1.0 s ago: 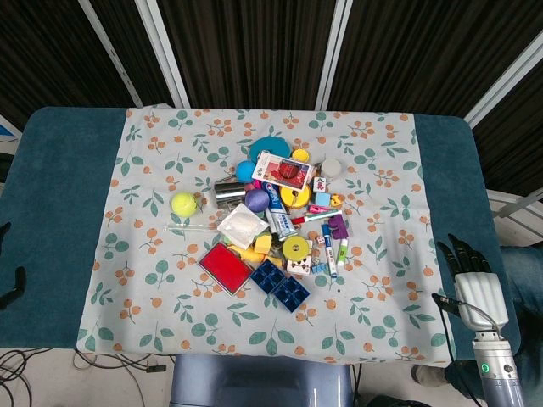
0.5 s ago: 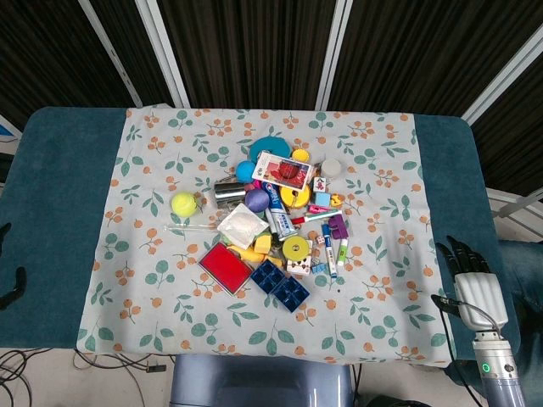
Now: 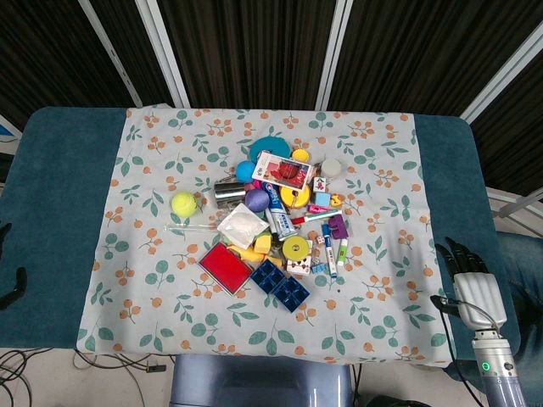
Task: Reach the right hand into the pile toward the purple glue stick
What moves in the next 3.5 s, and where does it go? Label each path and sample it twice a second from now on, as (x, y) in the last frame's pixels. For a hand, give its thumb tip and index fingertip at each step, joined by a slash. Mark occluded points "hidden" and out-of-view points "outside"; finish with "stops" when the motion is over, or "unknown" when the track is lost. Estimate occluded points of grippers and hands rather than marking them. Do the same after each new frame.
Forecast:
purple plastic piece: (338, 226) (338, 226) (338, 226) (338, 226) (337, 226) (338, 225) (346, 221) (353, 215)
right robot hand: (431, 297)/(436, 245) (417, 290)/(420, 237) (388, 249)/(393, 204) (348, 244)/(353, 206) (339, 238)/(347, 205) (333, 234)/(342, 212) (336, 228)/(342, 213) (342, 225)/(347, 209)

